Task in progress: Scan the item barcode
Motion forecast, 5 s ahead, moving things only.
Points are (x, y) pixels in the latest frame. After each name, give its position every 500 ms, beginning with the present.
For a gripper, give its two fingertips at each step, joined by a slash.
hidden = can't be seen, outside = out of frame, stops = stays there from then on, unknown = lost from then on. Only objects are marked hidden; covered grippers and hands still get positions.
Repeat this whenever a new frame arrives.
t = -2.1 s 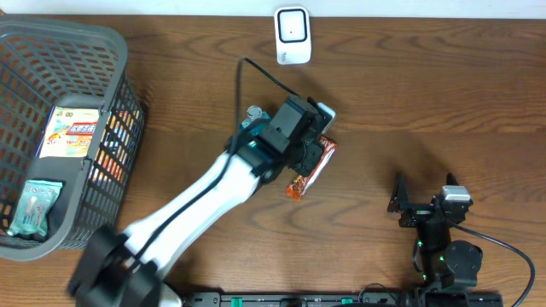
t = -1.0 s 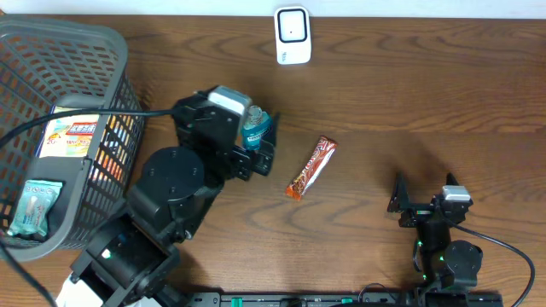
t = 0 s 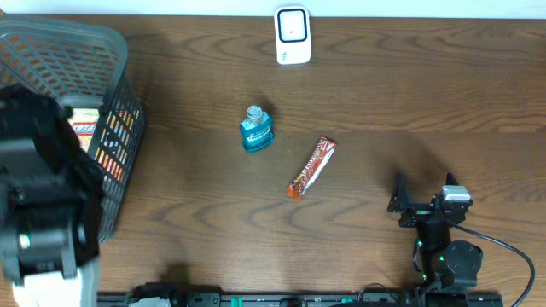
cream snack bag: (85, 133) (85, 133) (85, 133) (89, 128) (67, 96) (65, 70) (64, 44) (179, 53) (295, 83) (344, 123) (360, 153)
robot's left gripper: outside (27, 148)/(46, 105) (82, 146)/(90, 109) (90, 122)/(90, 120) (57, 94)/(57, 92) (16, 76)/(17, 74) (54, 41)/(55, 39) (188, 49)/(189, 48) (307, 84)/(308, 85) (347, 125)/(348, 126) (356, 156)/(358, 157)

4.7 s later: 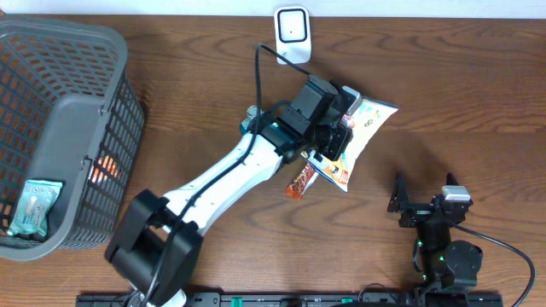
cream snack bag: (350, 139) (366, 162) (359, 153) (341, 129) (332, 111) (351, 137) (349, 143) stops
red candy bar: (311, 168) (311, 168) (309, 166) (303, 162) (295, 157) stops
robot's left gripper: (347, 136)/(349, 137) (365, 165)/(367, 166) (360, 154)/(362, 154) (339, 125)/(341, 126) (325, 107)/(326, 107) (353, 132)/(358, 133) (340, 133)/(369, 141) (300, 122)/(302, 122) (288, 131)/(289, 131) (285, 146)/(286, 146) (290, 147)/(292, 147)

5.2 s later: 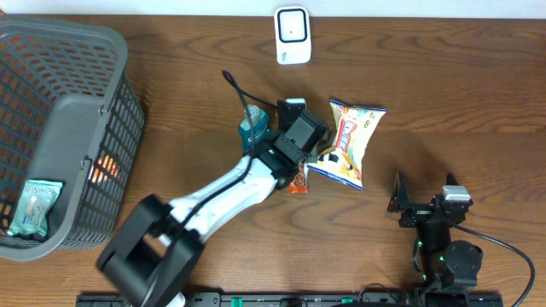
small orange packet: (104, 169) (104, 169) (104, 169) hidden (104, 169) (104, 169) (104, 169) (102, 167) (89, 156) (76, 129) (135, 128)
robot's left gripper: (295, 136)/(296, 136) (294, 136)/(296, 136) (166, 76)/(209, 63) (23, 136)/(45, 86) (59, 170)/(57, 126) (80, 180)/(79, 138) (91, 193)/(92, 155) (90, 181)/(91, 161) (86, 173)/(87, 161) (27, 131)/(27, 115) (84, 124)/(86, 110)

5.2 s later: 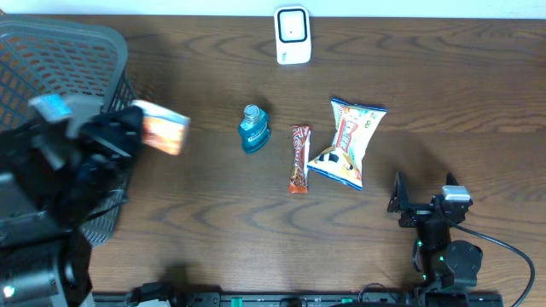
small orange packet: (159, 127) (240, 154) (322, 181) (325, 187) (321, 196) stops
robot's left gripper: (144, 125)/(149, 113) (247, 145)/(259, 137) (305, 168)/(316, 163) (304, 179)/(334, 163) (284, 150)/(323, 139) (124, 109)/(173, 75) outside/(21, 96) (37, 181)/(30, 135) (63, 194)/(55, 154) (63, 207)/(57, 168) (73, 222)/(69, 183)

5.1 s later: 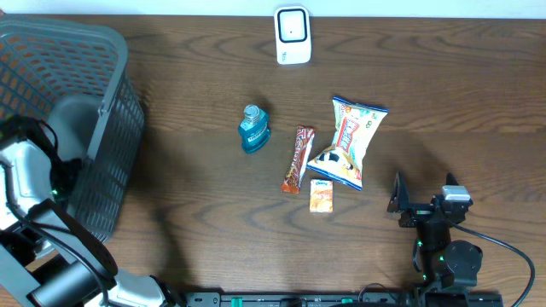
teal wipes pack: hidden hidden hidden hidden hidden (41, 206) (42, 204) (48, 171) (58, 92) (133, 64) (214, 98)
robot's left gripper: (79, 228)/(75, 190) (88, 237)/(84, 201) (91, 248)/(89, 212) (86, 242)/(78, 205) (78, 224)/(61, 189) (57, 231)/(36, 198) (42, 213)/(41, 211) (57, 177)/(56, 175) (30, 89)/(28, 86) (164, 54)/(165, 53) (232, 120)/(234, 120)

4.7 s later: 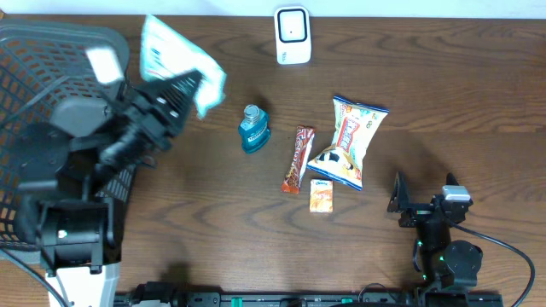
teal wipes pack: (181, 67) (235, 119) (265, 132) (275, 153) (269, 169) (270, 173) (271, 178) stops
blue mouthwash bottle: (253, 130) (253, 130) hidden (253, 130) (249, 122) (243, 120) (236, 118) stops
robot's left gripper: (204, 78)/(205, 78) (235, 128)/(238, 128) (260, 140)/(263, 140) (276, 152)/(279, 153) (258, 168)/(260, 167) (251, 189)/(253, 187) (259, 183)/(272, 170) (264, 169)/(267, 167) (249, 188)/(250, 187) (258, 199)/(260, 198) (261, 180)/(262, 179)

